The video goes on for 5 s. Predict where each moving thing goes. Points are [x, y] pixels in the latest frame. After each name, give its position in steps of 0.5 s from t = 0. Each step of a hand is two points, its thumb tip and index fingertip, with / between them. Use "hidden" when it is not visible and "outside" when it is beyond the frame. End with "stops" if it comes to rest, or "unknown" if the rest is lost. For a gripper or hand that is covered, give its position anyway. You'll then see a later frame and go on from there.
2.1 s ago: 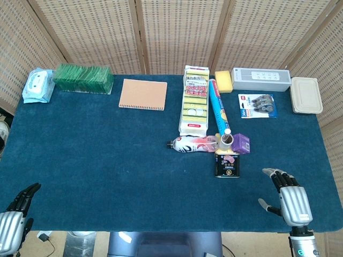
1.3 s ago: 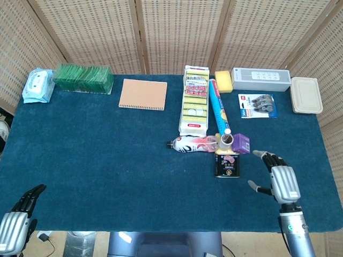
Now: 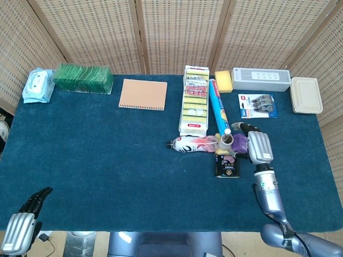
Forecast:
clear tube with white cap: [226, 138] [226, 138] [226, 138] [225, 139] [224, 140] [224, 138] [228, 136] [233, 134] [243, 137] [255, 142] [269, 164]
right robot hand: [228, 150]/[232, 125] [222, 149]/[225, 127] [221, 148]/[225, 126] [220, 145]/[225, 129] [219, 142]/[225, 132] [220, 139]/[225, 130] [223, 137]/[229, 127] [227, 132]/[234, 124] [236, 129]/[244, 125] [249, 134]/[257, 131] [260, 156]/[269, 153]

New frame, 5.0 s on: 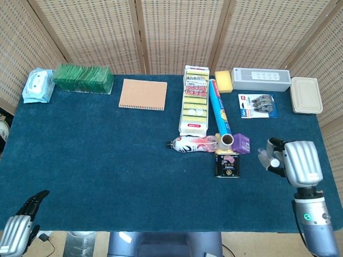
clear tube with white cap: [269, 163] [267, 167] [263, 170] [257, 177] [251, 173] [238, 156] [229, 142] [228, 137] [228, 137] [224, 138] [223, 139]
right robot hand: [260, 156]/[269, 153] [256, 157]/[265, 158] [252, 162]/[261, 161] [245, 169]/[254, 170] [240, 165]/[249, 166] [227, 148]/[235, 147] [218, 137]/[226, 133] [219, 132]/[226, 129] [220, 133]/[226, 129] [216, 135]/[221, 130] [216, 136]/[220, 130]

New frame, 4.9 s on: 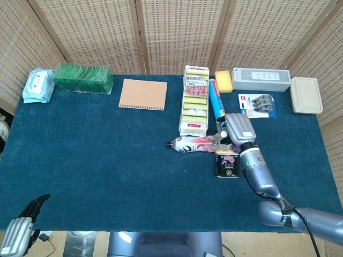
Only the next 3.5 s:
right robot hand: [216, 136]/[220, 130] [217, 135]/[218, 127] [218, 136]/[217, 118] [216, 138]/[214, 117] [220, 139]/[219, 110] [232, 138]/[232, 108] [248, 157]/[246, 125] [258, 179]/[257, 145]

